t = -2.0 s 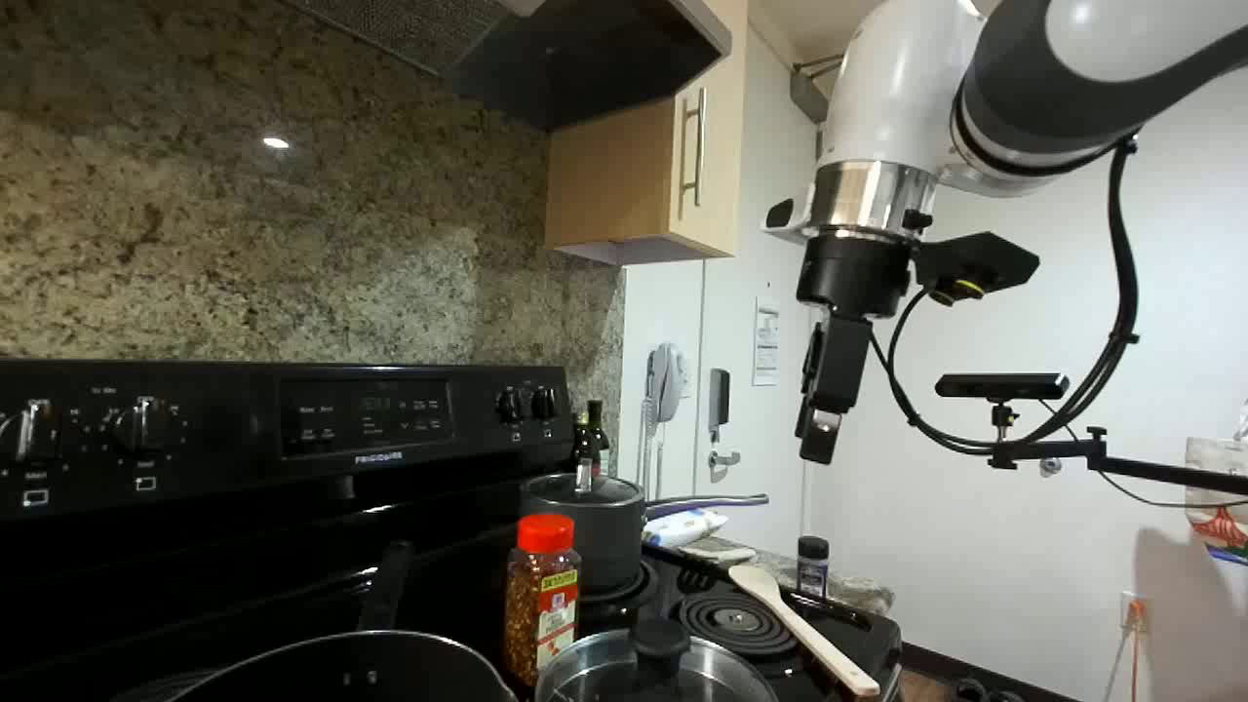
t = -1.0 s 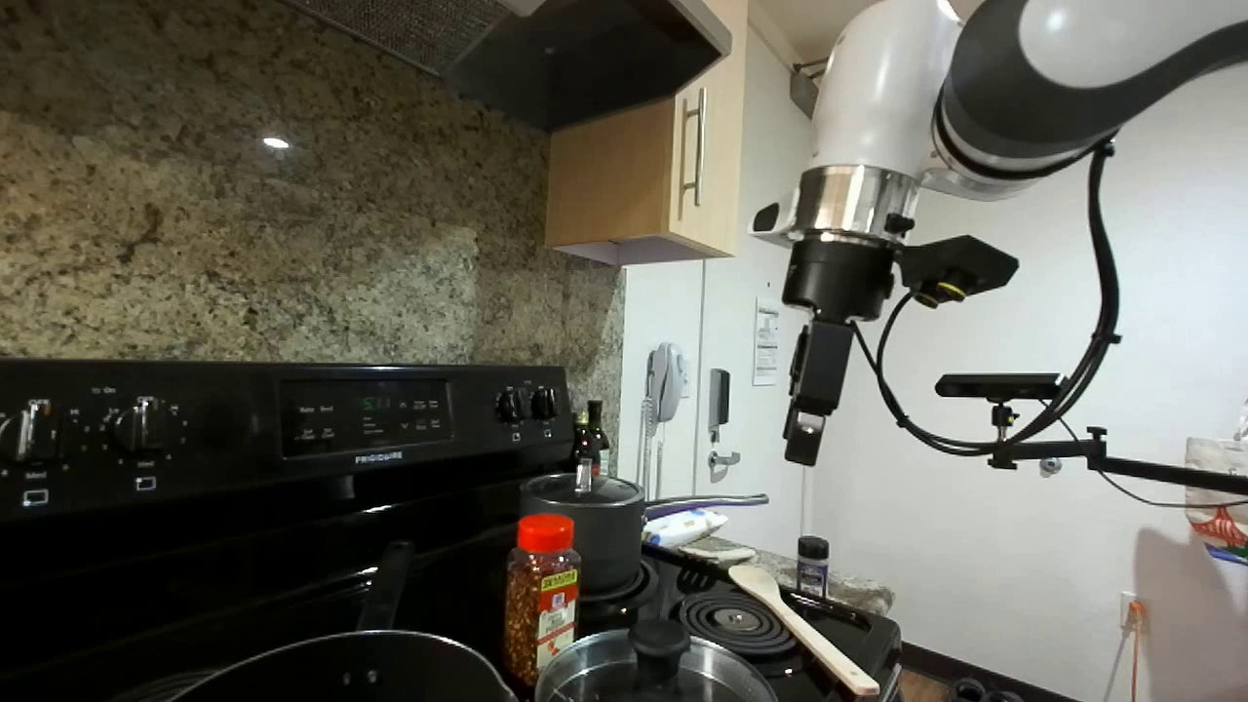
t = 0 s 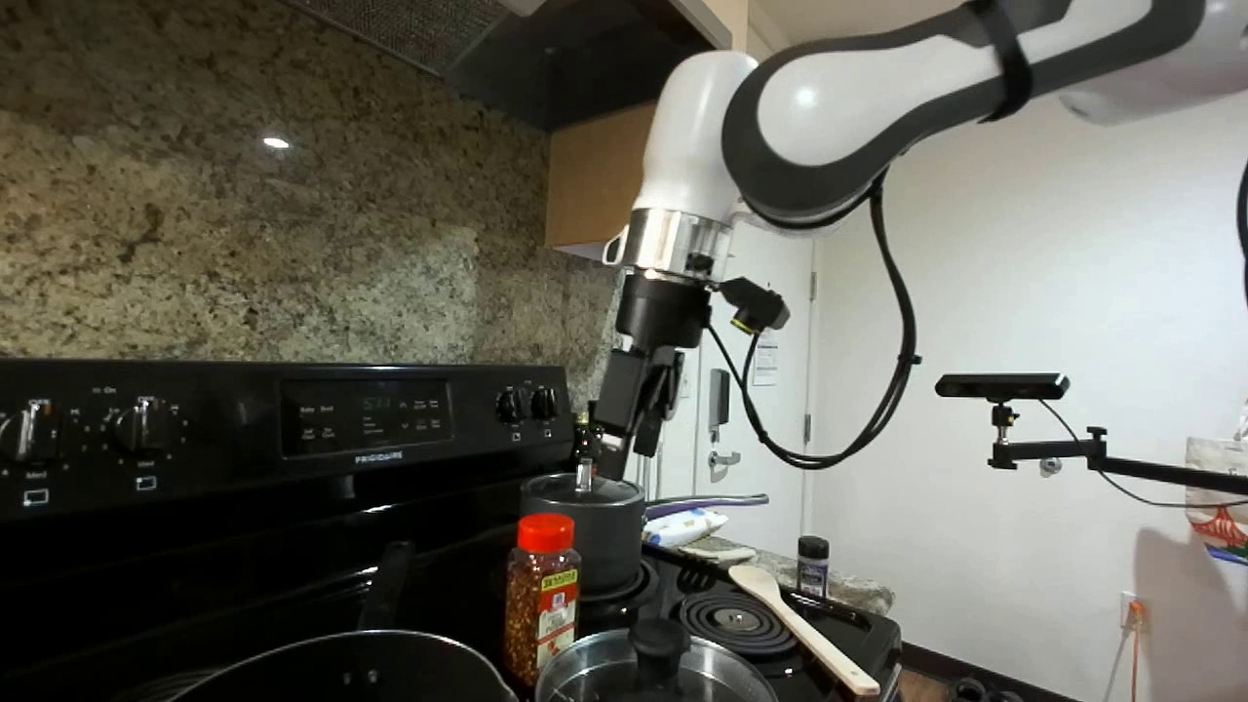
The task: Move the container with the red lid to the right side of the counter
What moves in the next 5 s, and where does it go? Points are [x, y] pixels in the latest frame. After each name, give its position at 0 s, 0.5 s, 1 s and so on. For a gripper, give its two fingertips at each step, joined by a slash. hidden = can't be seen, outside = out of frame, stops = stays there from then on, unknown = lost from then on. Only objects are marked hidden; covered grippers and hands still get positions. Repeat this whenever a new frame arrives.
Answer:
spice container with red lid: [542, 603] [542, 603] [542, 603] [542, 603] [542, 603] [542, 603] [542, 603] [538, 601] [542, 573] [547, 543] [564, 507]
gripper: [643, 455]/[610, 478] [586, 489]/[529, 520] [551, 508]/[480, 532] [540, 508]/[459, 526] [545, 487]/[476, 516] [572, 496]/[503, 520] [578, 530]/[504, 547] [571, 540]/[525, 552] [575, 532]/[530, 544] [583, 466]/[540, 470] [585, 468]/[543, 472]

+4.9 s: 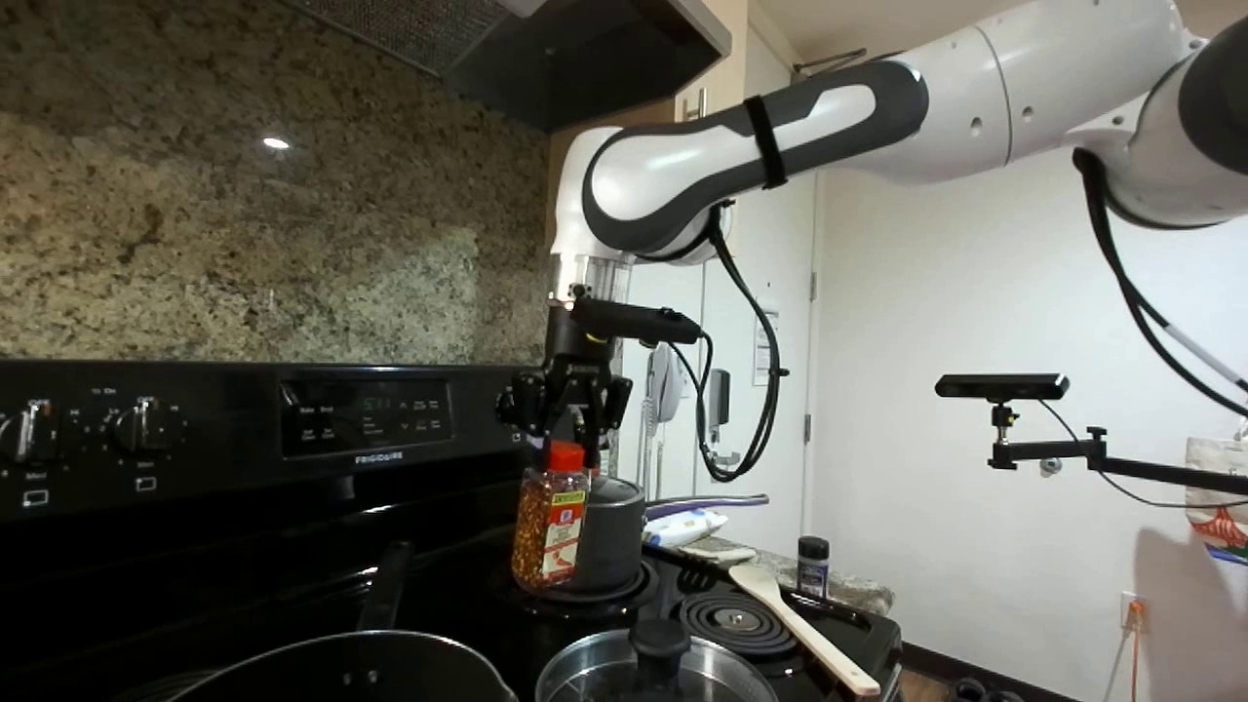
spice container with red lid: [550, 521] [604, 471] [650, 433] [682, 420] [710, 416] [739, 413] [740, 418] [750, 421] [782, 431] [782, 454] [800, 492]
gripper: [585, 466]/[543, 470] [615, 426]/[575, 427] [679, 395]/[643, 394] [698, 377]/[663, 374] [713, 379]/[679, 377] [764, 380]/[735, 378] [760, 385]/[731, 383] [761, 390]/[736, 391] [795, 393]/[774, 394] [790, 403]/[768, 402] [824, 467]/[801, 465]

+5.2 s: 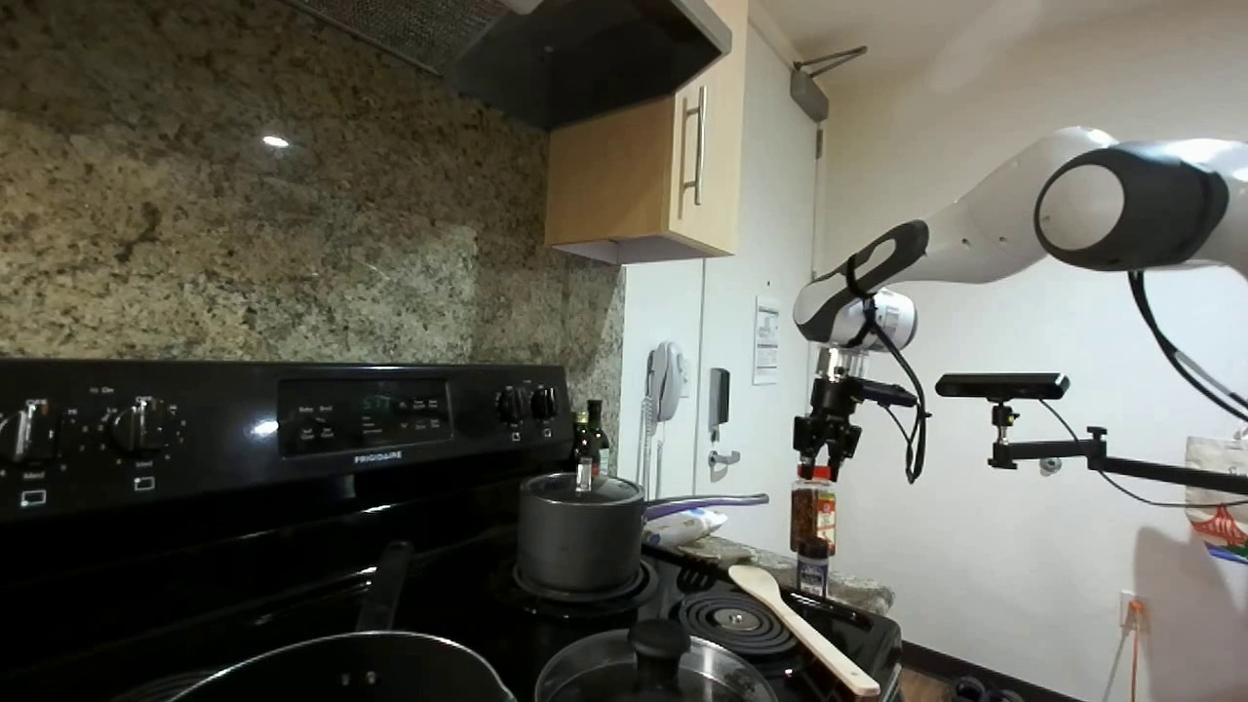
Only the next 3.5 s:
spice container with red lid: [813, 513] [806, 517] [805, 526] [805, 526] [803, 538] stops
gripper: [829, 480]/[807, 478] [824, 482]/[802, 481] [821, 496]/[801, 497] [821, 489]/[803, 491] [817, 505]/[799, 507] [809, 523]/[786, 529] [818, 522]/[790, 529] [825, 513]/[797, 516]

